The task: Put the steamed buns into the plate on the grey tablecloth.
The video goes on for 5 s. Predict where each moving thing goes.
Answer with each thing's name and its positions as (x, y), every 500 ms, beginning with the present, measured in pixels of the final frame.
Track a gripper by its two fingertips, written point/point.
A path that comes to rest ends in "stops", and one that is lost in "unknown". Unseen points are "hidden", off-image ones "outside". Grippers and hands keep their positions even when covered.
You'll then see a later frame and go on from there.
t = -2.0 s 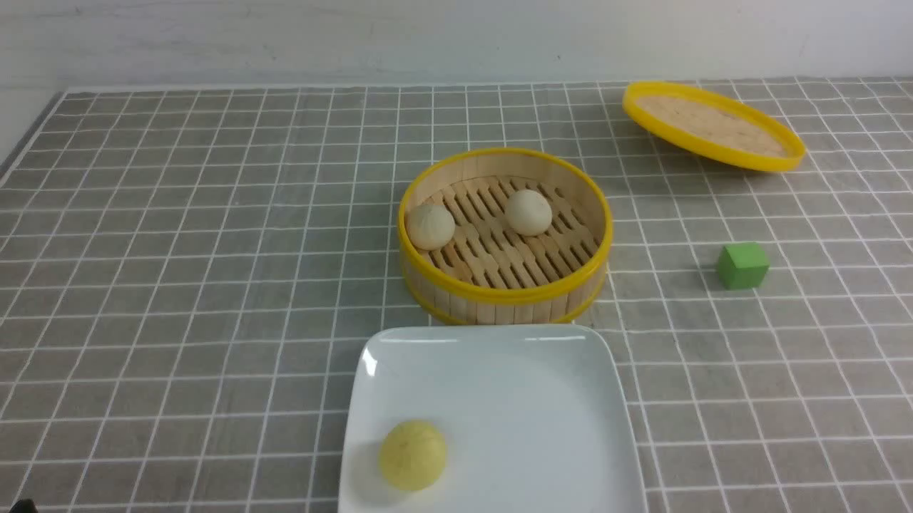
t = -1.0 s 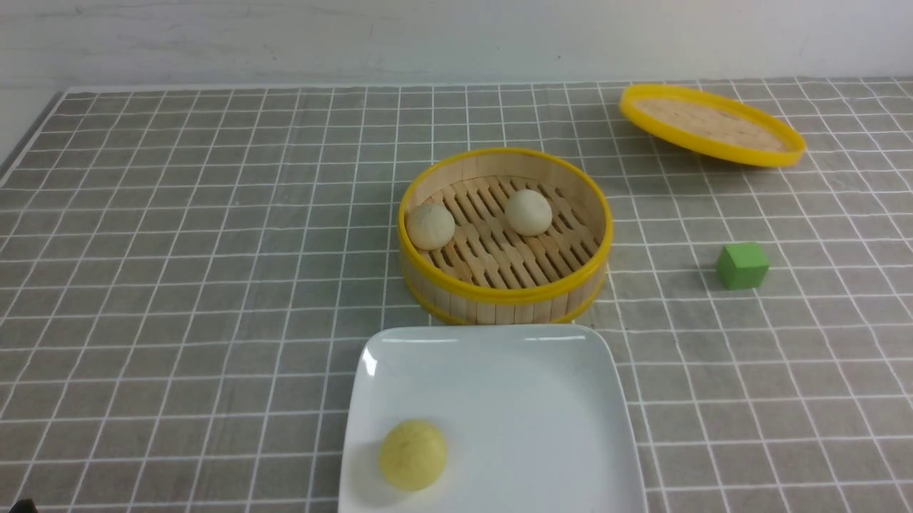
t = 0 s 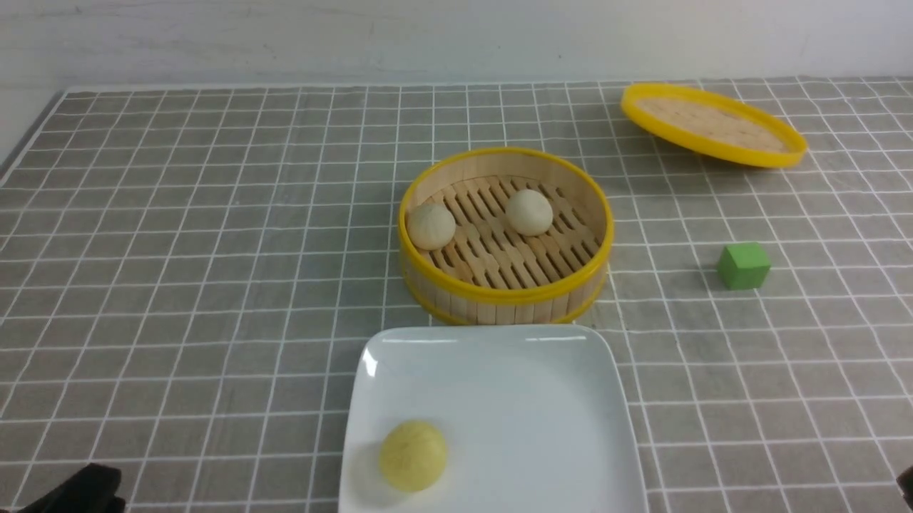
white steamed bun: (528, 212) (528, 212) (528, 212) (528, 212) (531, 212) (603, 301) (569, 451) (570, 457) (570, 463) stops
white steamed bun: (429, 225) (429, 225) (429, 225) (429, 225) (429, 225) (429, 225) (429, 225) (429, 225) (429, 225) (432, 218) (445, 180)
robot's left gripper: (110, 505)/(106, 479) (154, 489)/(154, 488) (186, 461)/(188, 461) (169, 448)/(195, 437) (164, 445)/(198, 429) (163, 446)/(198, 430) (169, 335)/(204, 320) (310, 226)/(350, 217) (424, 199)/(467, 206) (425, 218)/(463, 227) (450, 203)/(452, 203)
robot's right gripper: (908, 480)/outside (865, 454)/(866, 454) (635, 282)/(650, 282) (533, 209)/(566, 195) (535, 204)/(538, 203) (618, 318)/(622, 317) (546, 428)/(584, 409) (684, 333)/(684, 333) (776, 436)/(776, 436) (755, 414)/(755, 414) (751, 413)/(752, 412)

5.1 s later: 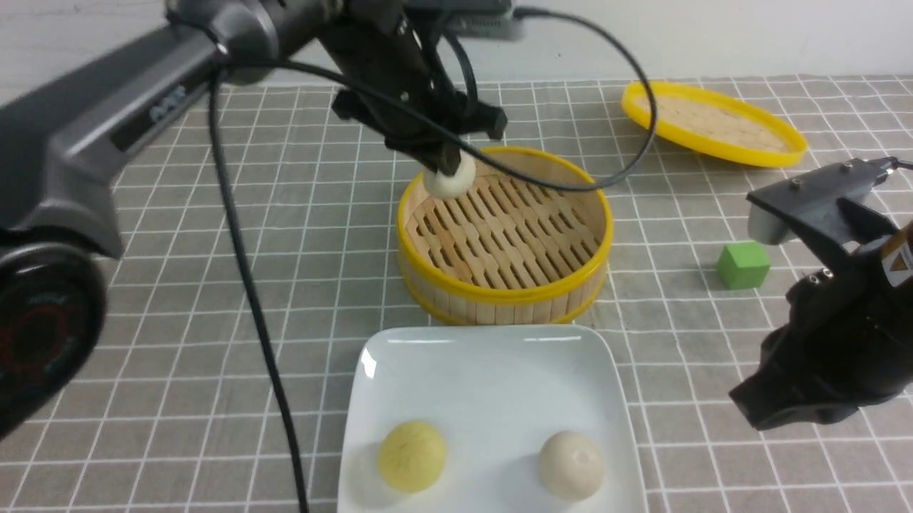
white steamed bun: (448, 172) (439, 339) (456, 375) (473, 412) (479, 426) stops
robot's left gripper: (451, 166)/(454, 166) (435, 321)/(438, 322) (463, 393)/(479, 397) (456, 338)/(508, 349) (473, 337)/(475, 338) (468, 294)/(468, 295) (400, 236)/(400, 236) (273, 206)/(274, 206) (127, 278)/(129, 278) (155, 475)/(158, 476) (202, 388)/(205, 388)
robot's right gripper: (750, 411)/(751, 410) (857, 375)/(859, 373) outside outside outside outside outside outside outside outside outside

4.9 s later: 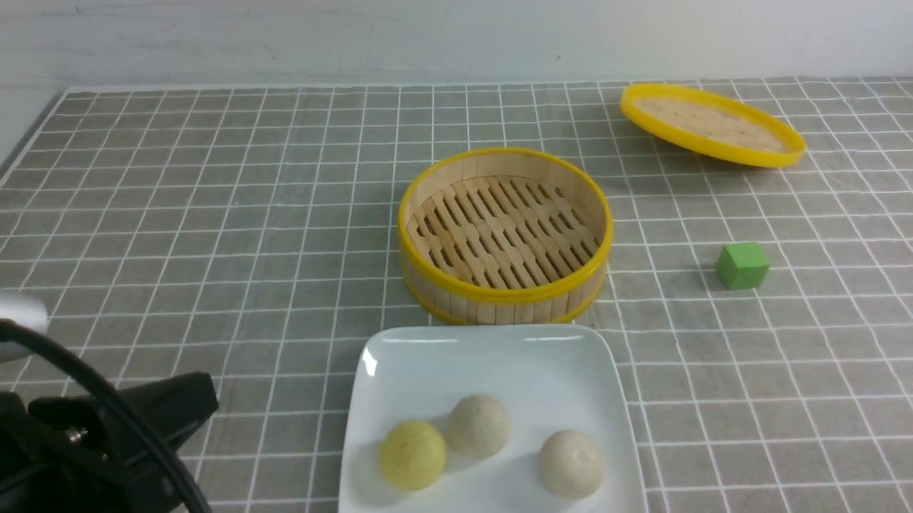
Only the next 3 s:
robot's left gripper: (204, 391)/(207, 391) (175, 377)/(180, 378) (57, 466)/(65, 466) outside outside outside outside

